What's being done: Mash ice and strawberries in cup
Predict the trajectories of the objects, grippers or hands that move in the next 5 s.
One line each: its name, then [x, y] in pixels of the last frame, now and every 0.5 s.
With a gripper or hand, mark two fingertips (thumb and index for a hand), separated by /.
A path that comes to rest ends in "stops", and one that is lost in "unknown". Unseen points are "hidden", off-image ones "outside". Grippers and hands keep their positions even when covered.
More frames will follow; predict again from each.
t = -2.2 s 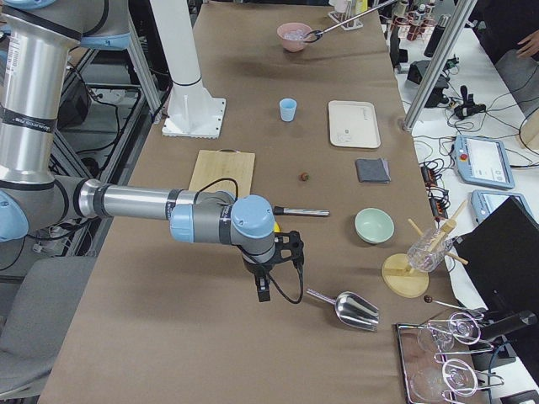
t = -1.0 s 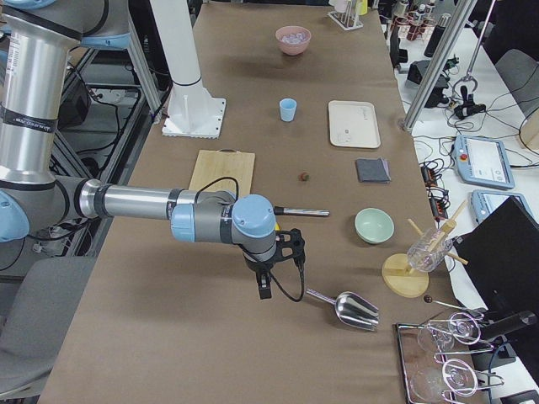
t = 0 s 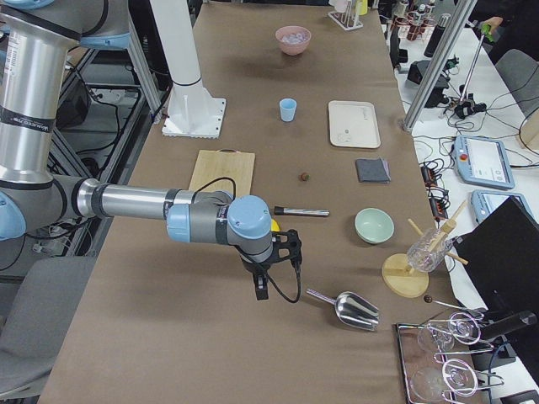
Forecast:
hand on the left: [483, 24]/[488, 34] [479, 22]/[480, 30] [475, 20]/[473, 25] outside outside [472, 22]/[469, 25] [473, 22]/[470, 27] [473, 22]/[470, 27] [472, 21]/[469, 25] stops
robot's left gripper: outside outside outside outside outside outside outside outside [300, 10]/[298, 17] [297, 27]/[295, 34] [294, 33]/[292, 39]

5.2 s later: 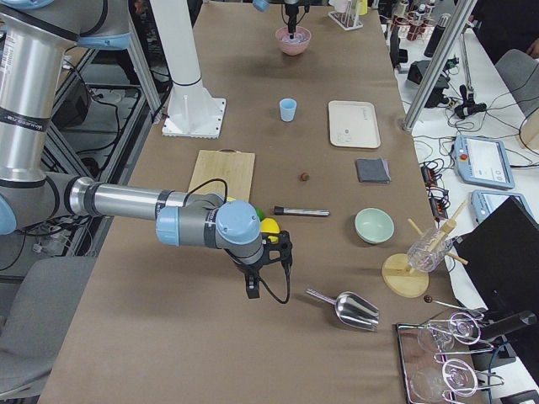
robot's left gripper: [292, 35]/[290, 41] [291, 39]/[289, 43] [291, 39]/[289, 43] [292, 36]/[292, 36] [295, 33]/[295, 34] [294, 34]/[291, 40] [293, 37]/[290, 43] [293, 39]/[290, 44] [292, 41]/[291, 43] [294, 35]/[292, 38] [302, 31]/[301, 33]

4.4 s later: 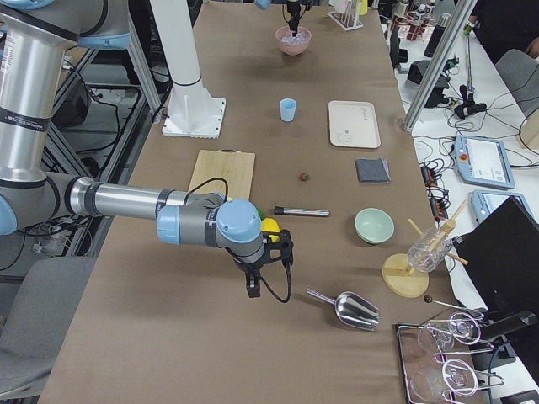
robot's left gripper: [293, 37]/[292, 40] [300, 30]/[299, 32] [304, 47]/[304, 49] [295, 73]/[295, 76] [291, 94]/[290, 97] [289, 96]/[289, 102] [299, 67]/[296, 76] [297, 39]/[293, 48] [288, 28]/[286, 36] [288, 31]/[287, 38] [287, 35]/[286, 42]

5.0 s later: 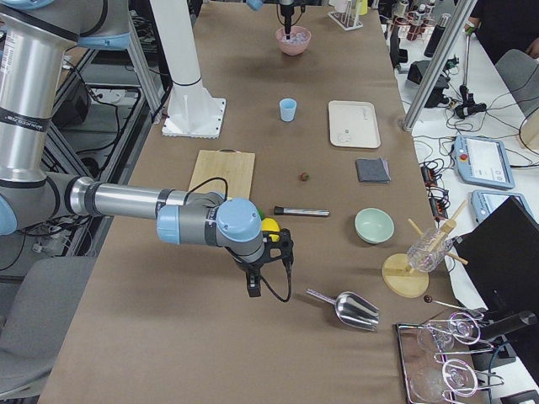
clear ice cube: [294, 38] [294, 38] [294, 38] [295, 37] [296, 37] [299, 56] [301, 77] [296, 92] hidden hidden hidden
robot's left gripper: [287, 35]/[286, 42] [285, 38]/[284, 45] [285, 41]/[284, 43] [285, 41]/[284, 43] [294, 38]/[293, 40] [302, 50]/[302, 52] [302, 78]/[302, 80] [297, 93]/[297, 95] [293, 96]/[293, 100] [298, 82]/[298, 90] [307, 51]/[303, 61]

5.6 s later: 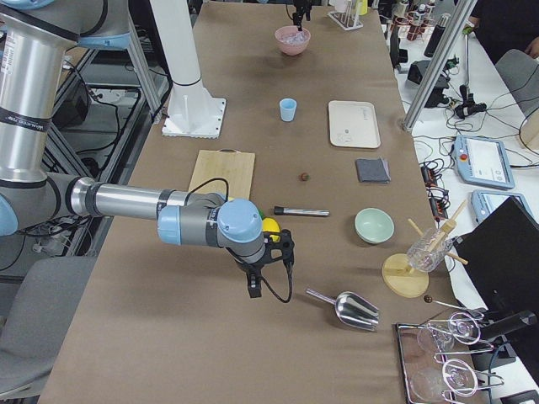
clear ice cube: [296, 39] [296, 39] [296, 39] [296, 39] [296, 39] [296, 39] [299, 39] [304, 34] [306, 40] [301, 69] [296, 86]
long metal reacher grabber: [467, 62] [467, 57] [472, 56] [475, 58] [476, 61] stops
robot's left gripper: [306, 24]/[299, 34] [303, 24]/[295, 33] [301, 32]/[292, 41] [299, 38]/[290, 47] [300, 40]/[291, 49] [299, 42]/[293, 47] [299, 40]/[296, 42] [301, 31]/[299, 33] [308, 38]/[306, 40] [303, 69]/[302, 71] [293, 91]/[292, 94]

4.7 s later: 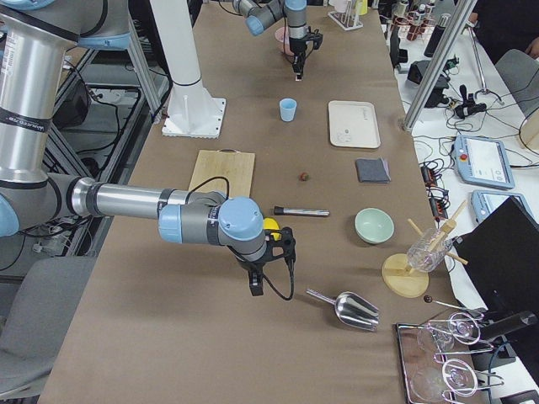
red strawberry: [304, 177] [304, 177] [304, 177] hidden hidden [304, 177] [304, 177] [304, 177] [309, 154] [305, 129] [298, 105]
clear ice cube: [299, 79] [294, 90] [290, 100] hidden hidden hidden hidden hidden hidden hidden hidden
robot's left gripper: [300, 78]/[299, 80] [292, 96]/[290, 99] [295, 92]/[290, 102] [304, 71]/[299, 81] [306, 52]/[301, 61] [307, 44]/[303, 53] [308, 41]/[304, 51] [308, 40]/[304, 50] [312, 34]/[307, 44] [314, 17]/[308, 25] [311, 15]/[306, 23]
robot's right gripper: [257, 257]/[259, 288] [257, 257]/[259, 288] [266, 247]/[269, 277] [301, 197]/[304, 223] [307, 157]/[309, 177] [303, 159]/[305, 176] [302, 168]/[304, 182] [302, 173]/[303, 181] [307, 154]/[308, 160] [305, 111]/[305, 117] [297, 98]/[297, 104]

